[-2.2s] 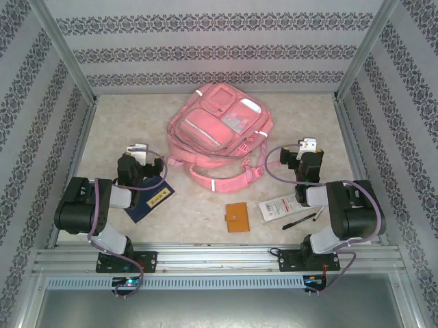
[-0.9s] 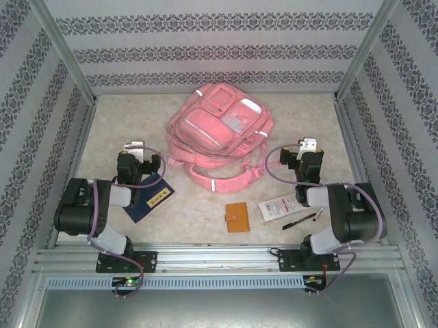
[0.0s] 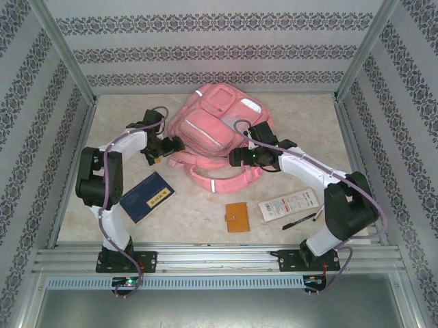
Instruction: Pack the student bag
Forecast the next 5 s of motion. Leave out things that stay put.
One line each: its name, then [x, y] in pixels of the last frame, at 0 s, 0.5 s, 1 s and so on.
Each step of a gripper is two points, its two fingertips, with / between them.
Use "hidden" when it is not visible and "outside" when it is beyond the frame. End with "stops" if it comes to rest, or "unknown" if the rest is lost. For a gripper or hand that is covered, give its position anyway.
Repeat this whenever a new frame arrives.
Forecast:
pink backpack: [220, 130] [224, 130] [224, 127] [223, 115] [220, 105] [217, 94] [217, 114] [217, 136] [216, 137] [216, 138] [213, 139]
robot's left gripper: [161, 160]/[180, 151] [178, 157]/[186, 153] [181, 153]/[182, 153] [185, 100]/[187, 99] [193, 82]/[194, 81] [202, 77]/[204, 76] [194, 133]/[195, 132] [181, 175]/[192, 171] [203, 160]/[223, 171] [216, 165]/[232, 181] [193, 167]/[211, 179]
robot's right gripper: [234, 159]/[254, 158] [226, 165]/[244, 164] [223, 165]/[228, 149] [229, 123]/[229, 123] [239, 96]/[239, 96] [246, 82]/[246, 82] [237, 134]/[238, 133] [245, 148]/[264, 134] [269, 153]/[284, 158] [266, 159]/[278, 163] [258, 158]/[266, 163]

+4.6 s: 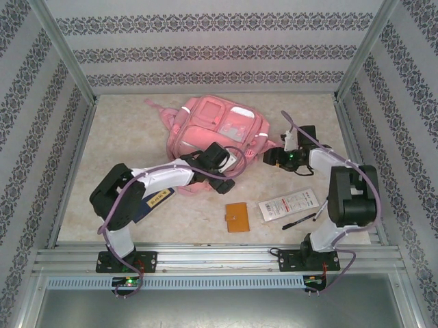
pink backpack: [216, 139] [212, 139] [209, 139] [208, 139] [207, 139] [211, 138] [223, 138] [232, 139] stops
robot's left gripper: [212, 167]/[228, 184] [190, 168]/[209, 179] [186, 170]/[206, 174] [160, 170]/[181, 164] [160, 175]/[180, 169] [162, 176]/[179, 169] [182, 173]/[198, 164] [187, 171]/[202, 161] [194, 183]/[209, 183] [213, 182]/[224, 183] [215, 184]/[220, 184]
robot's right gripper: [263, 160]/[274, 164] [256, 155]/[264, 160] [243, 163]/[250, 165] [236, 166]/[245, 165] [238, 162]/[238, 162] [236, 166]/[236, 166] [232, 174]/[232, 174] [215, 180]/[218, 180] [230, 173]/[239, 171] [242, 175]/[247, 162] [238, 177]/[239, 165]

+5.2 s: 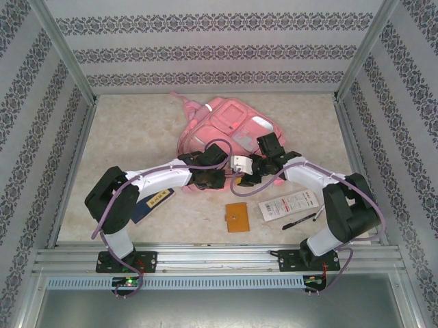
pink backpack: [229, 140] [229, 140] [228, 144] [232, 146] [234, 145] [237, 144] [237, 144] [236, 146] [238, 150] [244, 146] [248, 141]
robot's left gripper: [218, 183]/[220, 183] [212, 179]/[212, 179] [195, 182]/[195, 182] [203, 176]/[203, 176] [197, 177]/[205, 179] [221, 179]/[232, 180] [221, 177]/[222, 177] [196, 174]/[196, 174] [209, 179]/[209, 179] [197, 168]/[197, 168] [205, 176]/[211, 176]
robot's right gripper: [236, 180]/[236, 167] [236, 176]/[236, 176] [234, 178]/[235, 164] [221, 180]/[221, 180] [243, 173]/[243, 173] [239, 174]/[239, 174] [234, 177]/[234, 177] [237, 178]/[237, 178] [225, 185]/[226, 172] [237, 173]/[237, 173] [231, 179]/[233, 166]

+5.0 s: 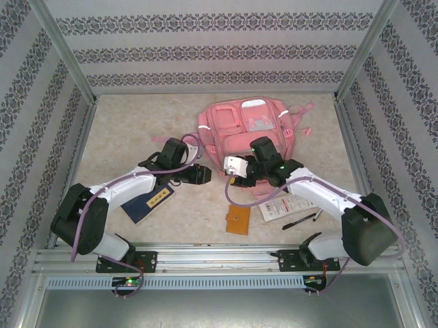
pink backpack: [248, 141] [247, 142] [244, 145] [244, 145] [244, 145] [245, 145] [246, 147] [246, 150] [247, 152] [246, 152] [235, 145]
robot's left gripper: [205, 175]/[211, 176] [210, 175]/[217, 183] [214, 165]/[220, 175] [218, 171]/[221, 176] [223, 174]/[225, 177] [220, 170]/[220, 171] [194, 143]/[194, 143] [187, 134]/[198, 139] [231, 161]/[242, 174] [244, 162]/[251, 176] [226, 155]/[226, 155]
robot's right gripper: [231, 179]/[232, 166] [233, 178]/[233, 177] [234, 179]/[234, 178] [234, 179]/[234, 179] [234, 180]/[234, 180] [239, 179]/[238, 179] [244, 176]/[244, 175] [238, 165]/[254, 143] [288, 156]/[307, 168] [288, 179]/[304, 190] [258, 186]/[272, 190]

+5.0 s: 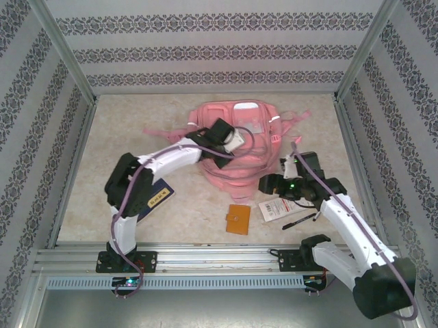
pink backpack: [235, 145] [213, 136] [200, 134] [196, 134] stops
navy book with yellow label: [146, 197] [146, 197] [146, 197] [146, 197] [149, 202] [154, 208] [154, 208] [157, 207] [165, 204] stops
robot's left gripper: [227, 155]/[227, 155] [205, 133]/[205, 133] [184, 128]/[195, 131] [121, 161]/[140, 152] [130, 194]/[146, 182] [150, 210]/[167, 198] [134, 202]/[157, 190] [134, 219]/[153, 205] [152, 222]/[170, 210] [145, 222]/[163, 212] [148, 224]/[164, 215]
robot's right gripper: [259, 186]/[273, 190] [234, 210]/[248, 206] [195, 211]/[206, 197] [168, 229]/[166, 207] [168, 228]/[164, 205] [176, 211]/[178, 189] [177, 202]/[192, 204] [165, 215]/[170, 217] [191, 206]/[195, 208] [176, 200]/[183, 200] [178, 200]/[184, 200]

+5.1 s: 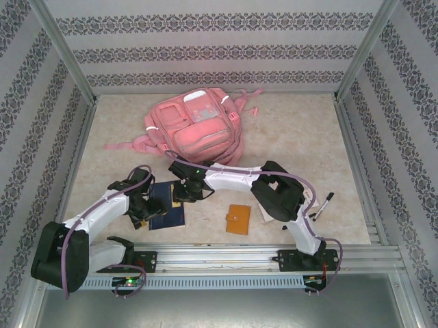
pink backpack: [196, 131] [196, 131] [196, 131] [196, 129] [197, 128] [197, 128] [197, 128] [197, 129] [197, 130] [200, 132] [204, 135]
navy book with yellow label: [166, 204] [178, 198] [185, 191] [183, 186] [179, 182] [190, 162] [217, 150] [249, 152] [281, 154] [269, 160] [253, 165]
robot's left gripper: [148, 224]/[165, 215] [161, 219]/[171, 213] [181, 204]/[187, 199] [171, 205]/[177, 200] [171, 188]/[171, 187] [180, 168]/[180, 168] [200, 157]/[200, 157] [203, 153]/[203, 156] [203, 143]/[217, 155] [202, 144]/[206, 148] [207, 128]/[207, 128]
robot's right gripper: [178, 200]/[184, 200] [182, 195]/[186, 195] [183, 193]/[186, 194] [181, 196]/[184, 197] [178, 194]/[185, 194] [213, 168]/[224, 162] [221, 168]/[223, 161] [228, 153]/[228, 153] [278, 155]/[279, 156] [276, 163]/[277, 164] [253, 163]/[254, 165]

